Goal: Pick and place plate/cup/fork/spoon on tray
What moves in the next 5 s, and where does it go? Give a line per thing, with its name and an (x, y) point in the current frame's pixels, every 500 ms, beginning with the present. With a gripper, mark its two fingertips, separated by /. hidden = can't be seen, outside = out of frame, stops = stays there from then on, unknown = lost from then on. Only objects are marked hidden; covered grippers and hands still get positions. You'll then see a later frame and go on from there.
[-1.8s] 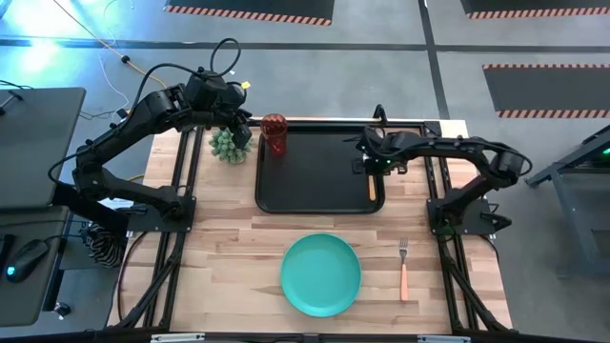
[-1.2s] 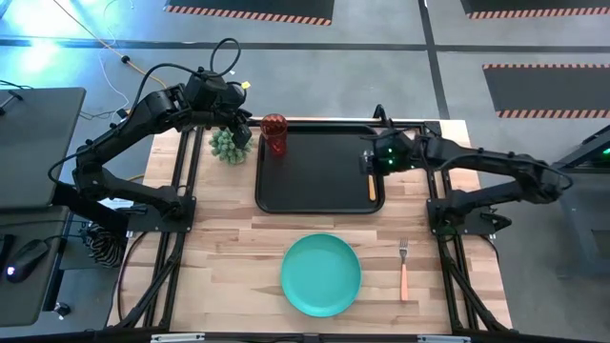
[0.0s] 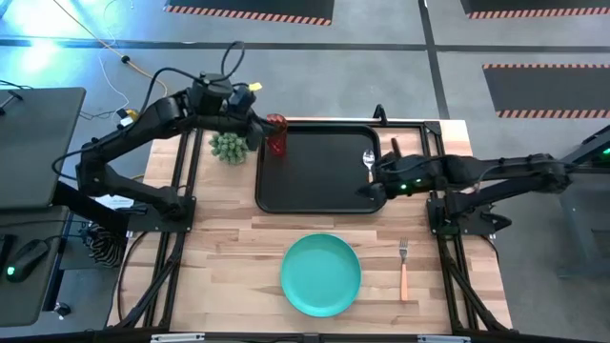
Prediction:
robot's left gripper: (276, 126)/(279, 129) (283, 152)/(285, 156) (283, 162)/(286, 167) (284, 180)/(287, 186) (302, 203)/(305, 209) (306, 212)/(310, 218) (305, 225)/(309, 230) (305, 229)/(307, 234) (300, 231)/(303, 237) (301, 235)/(304, 241) (301, 236)/(303, 242)
robot's right gripper: (357, 190)/(359, 189) (373, 180)/(374, 179) (375, 180)/(375, 178) (375, 179)/(375, 177) (375, 175)/(376, 173) (377, 178)/(379, 176) stops

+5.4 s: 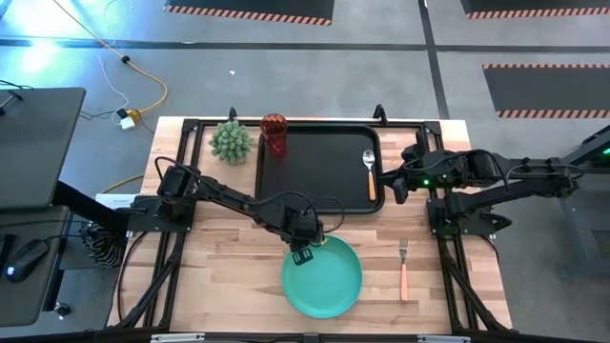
teal plate: (322, 276) (319, 274) (315, 281) (330, 272) (335, 248) (340, 209) (334, 188) (327, 176) (323, 171) stops
robot's left gripper: (300, 237)/(302, 243) (300, 239)/(301, 242) (301, 243)/(301, 243) (313, 236)/(313, 236) (315, 215)/(315, 215) (312, 186)/(312, 186) (303, 170)/(303, 170) (297, 160)/(298, 160) (291, 156)/(292, 156) stops

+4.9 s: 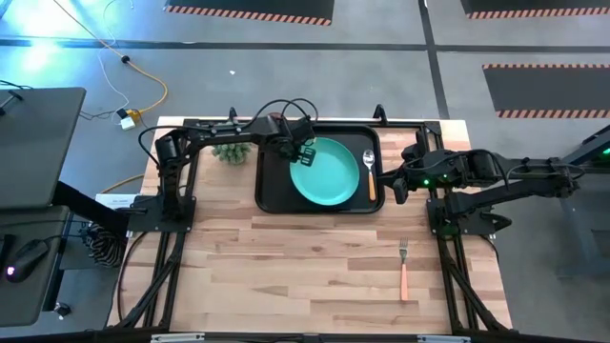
robot's left gripper: (292, 155)/(293, 156) (292, 156)/(294, 156) (295, 156)/(297, 157) (291, 152)/(293, 154) (276, 150)/(277, 152) stops
robot's right gripper: (377, 179)/(379, 177) (377, 179)/(379, 177) (378, 178)/(379, 176) (372, 178)/(374, 177) (364, 190)/(367, 189) (357, 196)/(360, 196) (353, 197)/(356, 197) (350, 190)/(352, 190) (350, 194)/(353, 194) (349, 208)/(352, 207) (366, 239)/(369, 239)

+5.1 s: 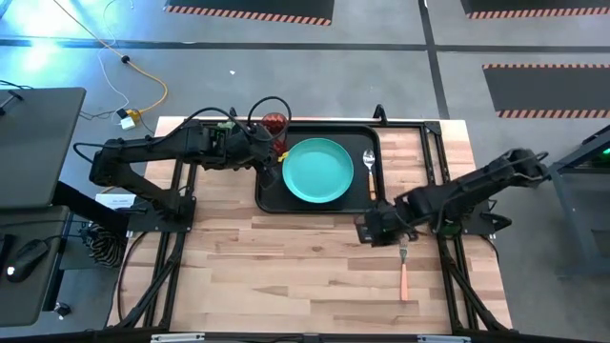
robot's right gripper: (373, 246)/(376, 246) (395, 271)/(398, 271) (410, 263)/(413, 263) (413, 265)/(417, 264) (412, 267)/(415, 266) (414, 270)/(418, 269) (410, 269)/(414, 268) stops

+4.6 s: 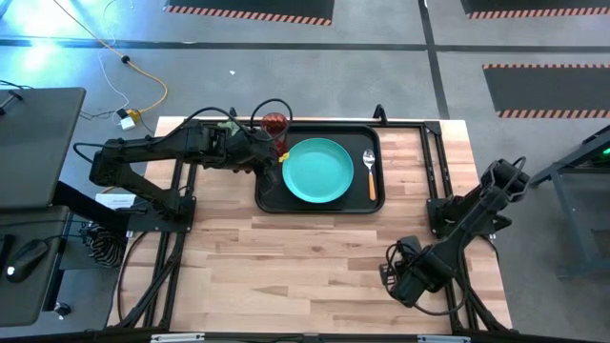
fork with pink handle: hidden hidden hidden hidden hidden (403, 270) (403, 270) hidden hidden hidden (385, 202)
robot's right gripper: (403, 272)/(406, 271) (406, 272)/(410, 272) (399, 274)/(403, 273) (403, 273)/(408, 272) (403, 271)/(414, 270) (400, 272)/(409, 271) (398, 271)/(406, 270) (401, 269)/(401, 269) (400, 270)/(400, 270) (385, 244)/(385, 244) (385, 203)/(385, 203)

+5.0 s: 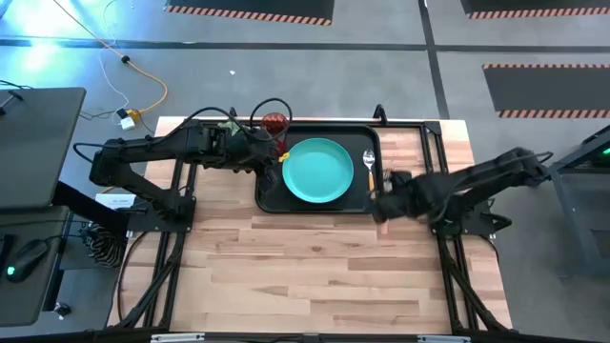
fork with pink handle: (385, 202) (383, 164) (372, 137) (369, 128) (372, 141) (368, 163) (364, 169) (359, 175) stops
robot's right gripper: (385, 203)/(385, 203) (383, 166)/(384, 166) (370, 137)/(371, 137) (368, 127)/(369, 127) (370, 142)/(371, 142) (366, 163)/(367, 163) (358, 171)/(358, 171) (358, 176)/(359, 176) stops

